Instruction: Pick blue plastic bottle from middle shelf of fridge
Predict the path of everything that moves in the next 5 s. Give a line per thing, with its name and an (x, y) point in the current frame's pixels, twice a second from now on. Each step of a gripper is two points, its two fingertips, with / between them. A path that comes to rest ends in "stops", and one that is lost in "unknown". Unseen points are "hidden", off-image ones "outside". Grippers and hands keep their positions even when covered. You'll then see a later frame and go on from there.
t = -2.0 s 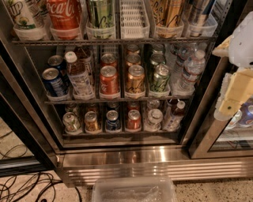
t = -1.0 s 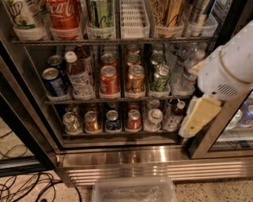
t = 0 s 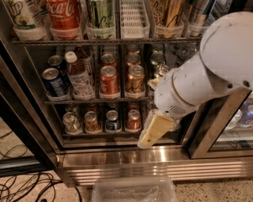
robot gripper: (141, 147)/(148, 83) (126, 154)/(138, 93) (107, 155)/(127, 100) (96, 148)/(124, 100) (88, 142)/(122, 98) (84, 141)/(120, 97) (81, 139)/(118, 96) (71, 137)/(113, 96) (61, 136)/(109, 97) (54, 132)/(106, 96) (52, 125)/(108, 93)

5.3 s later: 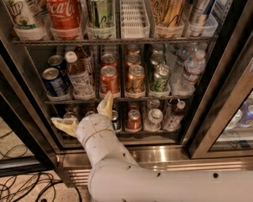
robot gripper: (51, 120)/(109, 92) (56, 113)/(115, 89) (56, 110)/(115, 88) (56, 106)/(109, 88) (60, 100)/(101, 85) (63, 94)/(101, 82) (64, 91)/(100, 80) (67, 88)/(94, 80) (66, 88)/(92, 80) (64, 88)/(95, 78) (64, 87)/(96, 75)

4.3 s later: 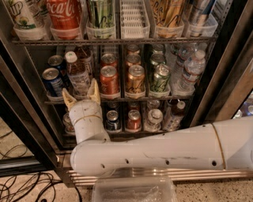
blue-labelled plastic bottle with white cap: (79, 77) (79, 77) (79, 77) (78, 77) (78, 77) (78, 77) (78, 76) (78, 75) (78, 73) (80, 73) (82, 73)
blue-labelled plastic bottle with white cap: (85, 64) (85, 64) (85, 64) (85, 64) (85, 64) (85, 64) (85, 64) (85, 64) (85, 64) (84, 66) (83, 69)
robot gripper: (64, 89)/(94, 79) (64, 87)/(96, 76) (66, 86)/(95, 75) (67, 84)/(93, 75) (69, 83)/(91, 75) (69, 83)/(91, 74) (69, 82)/(91, 74) (69, 81)/(91, 73) (68, 79)/(91, 71) (68, 79)/(93, 72) (69, 79)/(94, 73)

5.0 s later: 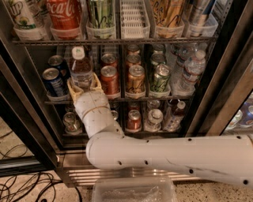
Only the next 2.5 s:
blue-labelled plastic bottle with white cap: (82, 73) (87, 80) (89, 84) (90, 86) (89, 92) (85, 99)
robot gripper: (69, 79)/(94, 73) (73, 87)/(99, 82) (74, 91)/(101, 86) (75, 93)/(102, 89) (74, 100)/(100, 97) (71, 108)/(96, 103)

